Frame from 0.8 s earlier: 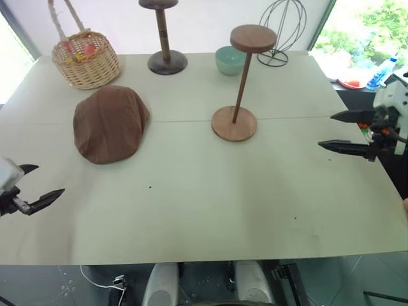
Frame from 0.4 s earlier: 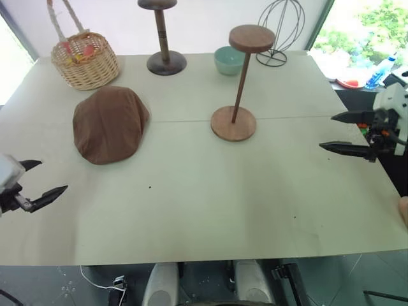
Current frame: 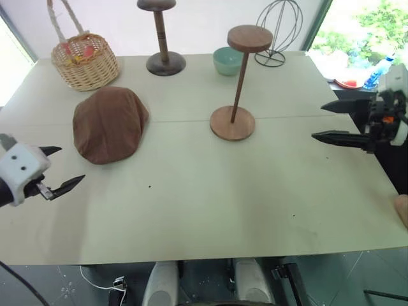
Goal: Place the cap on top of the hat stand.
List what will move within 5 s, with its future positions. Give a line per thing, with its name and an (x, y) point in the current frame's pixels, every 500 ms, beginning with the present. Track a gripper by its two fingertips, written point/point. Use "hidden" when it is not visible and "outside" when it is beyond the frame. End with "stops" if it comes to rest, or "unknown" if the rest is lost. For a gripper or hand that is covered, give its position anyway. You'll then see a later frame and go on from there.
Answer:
brown flat cap: (111, 125) (111, 125) (119, 123) (125, 119) (127, 116) (129, 103) (152, 33) (241, 3) (269, 22) (267, 46) (267, 54)
left gripper: (62, 149)/(85, 175) (90, 147)/(106, 173) (109, 141)/(121, 164) (114, 129)/(125, 151) (117, 128)/(122, 136) (116, 110)/(118, 114) (121, 36)/(123, 40) (185, 1)/(188, 5) (233, 25)/(228, 36) (235, 45)/(234, 77) (209, 49)/(217, 90)
right gripper: (321, 108)/(311, 135) (286, 110)/(283, 140) (272, 111)/(271, 140) (271, 109)/(267, 138) (270, 107)/(266, 136) (274, 101)/(269, 130) (310, 81)/(299, 108) (339, 68)/(323, 96) (337, 71)/(320, 99) (331, 74)/(313, 103) (316, 87)/(296, 120)

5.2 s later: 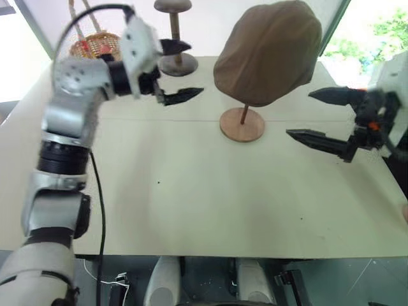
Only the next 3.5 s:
brown flat cap: (268, 54) (256, 52) (255, 49) (254, 43) (252, 42) (249, 52) (248, 61) (248, 64)
left gripper: (191, 47)/(204, 89) (159, 77)/(153, 101) (161, 79)/(157, 101) (166, 71)/(161, 92) (164, 69)/(160, 91) (166, 68)/(163, 89) (159, 58)/(157, 80) (152, 55)/(151, 76)
right gripper: (308, 95)/(286, 131) (262, 82)/(234, 119) (242, 77)/(229, 104) (243, 76)/(242, 85) (251, 52)/(250, 62) (263, 62)/(262, 73) (276, 69)/(268, 87) (292, 71)/(279, 92)

